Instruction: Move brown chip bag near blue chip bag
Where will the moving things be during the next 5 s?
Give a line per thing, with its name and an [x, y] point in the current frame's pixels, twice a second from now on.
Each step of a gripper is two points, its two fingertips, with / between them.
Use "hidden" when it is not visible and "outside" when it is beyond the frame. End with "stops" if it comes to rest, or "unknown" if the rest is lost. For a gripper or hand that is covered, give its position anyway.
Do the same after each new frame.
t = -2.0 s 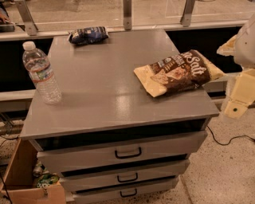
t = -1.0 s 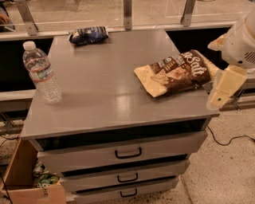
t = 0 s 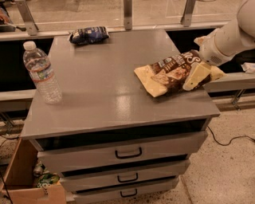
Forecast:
brown chip bag: [178, 73] [178, 73] [179, 71] [179, 69] [179, 68] stops
robot gripper: [186, 88]/[195, 42] [182, 86]/[192, 47] [180, 82]/[188, 53] [179, 79]/[186, 58] [180, 76]/[186, 60] [180, 76]/[186, 60] [180, 76]/[186, 60] [180, 76]/[186, 60] [180, 76]/[186, 60] [174, 76]/[182, 55] [167, 76]/[179, 50]

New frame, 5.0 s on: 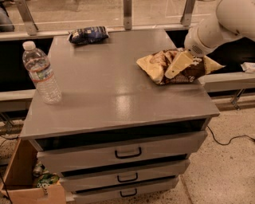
brown chip bag: [179, 67] [179, 67] [179, 67] [180, 66] [188, 56] [196, 42] [201, 29] [192, 31] [175, 32] [158, 34] [147, 36]
robot gripper: [167, 76]/[179, 50] [171, 71]/[180, 51] [175, 65]/[180, 53] [178, 59]/[182, 53] [186, 46]/[189, 42] [195, 31]/[198, 27] [201, 17]/[204, 13] [193, 19]/[195, 15] [176, 22]/[179, 18] [160, 25]/[162, 21] [149, 27]/[152, 23]

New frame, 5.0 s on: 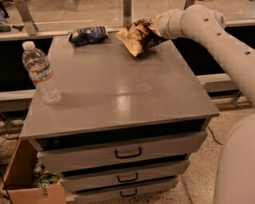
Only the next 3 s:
brown chip bag: [147, 36] [141, 36] [138, 37] [135, 37] [133, 38] [133, 36] [133, 35]
robot gripper: [149, 27]/[152, 23] [143, 28]/[146, 24] [140, 29]/[143, 24] [135, 32]/[141, 22] [126, 40]/[139, 18] [137, 36]/[150, 14] [149, 33]/[160, 10]

